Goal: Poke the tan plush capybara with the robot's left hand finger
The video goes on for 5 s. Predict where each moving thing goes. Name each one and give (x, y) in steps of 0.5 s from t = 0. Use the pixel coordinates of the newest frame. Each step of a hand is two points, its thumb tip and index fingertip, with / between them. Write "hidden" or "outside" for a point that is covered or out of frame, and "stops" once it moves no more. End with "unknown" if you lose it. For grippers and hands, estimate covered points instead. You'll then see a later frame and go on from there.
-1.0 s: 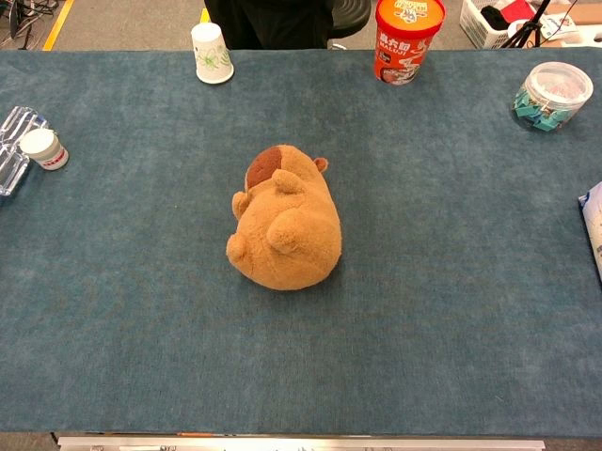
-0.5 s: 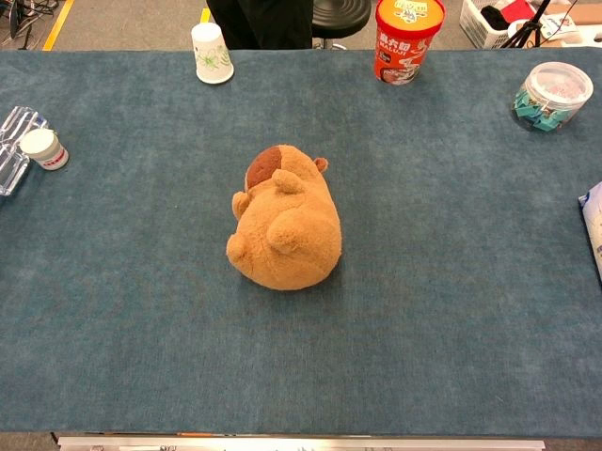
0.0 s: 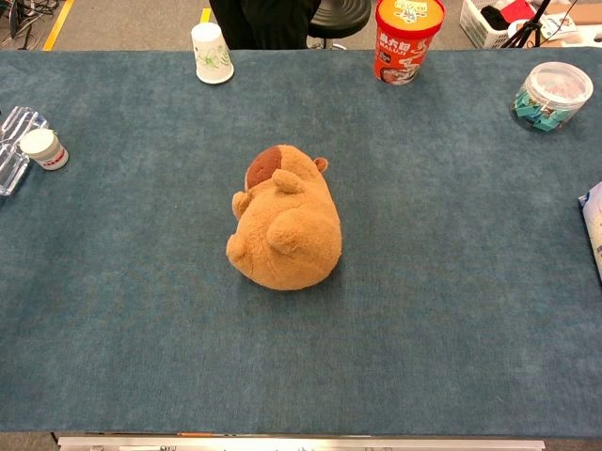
left robot hand: outside (23, 135)/(80, 154) (78, 166)/(142, 183) (118, 187)/(182, 194) (169, 210)/(237, 212) (213, 240)/(273, 243) (213, 251)/(271, 255) (202, 251)/(259, 256) (196, 254)/(252, 260) (212, 253)/(267, 259) (185, 248)/(244, 253)

